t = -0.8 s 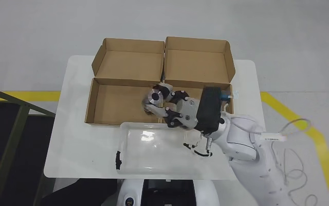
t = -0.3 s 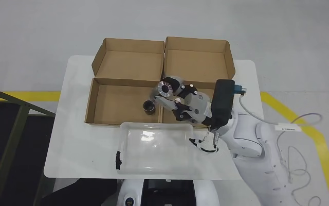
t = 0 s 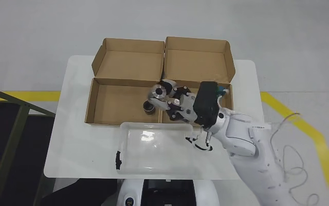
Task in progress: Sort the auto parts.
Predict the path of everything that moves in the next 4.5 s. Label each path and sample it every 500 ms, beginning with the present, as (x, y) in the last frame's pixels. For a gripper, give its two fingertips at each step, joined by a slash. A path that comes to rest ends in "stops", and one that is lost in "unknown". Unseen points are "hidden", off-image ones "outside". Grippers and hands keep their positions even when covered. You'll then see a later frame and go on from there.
silver metal cylinder: (157, 93) (143, 100) (138, 99) (134, 103) (133, 105) stops
robot's right gripper: (151, 98)/(158, 84) (137, 106)/(143, 94) (132, 102)/(138, 92) (130, 100)/(135, 91) (132, 96)/(132, 95) (132, 96)/(132, 96) (145, 90)/(145, 89) (186, 88)/(186, 88) (225, 94)/(225, 94) (249, 106)/(257, 104)

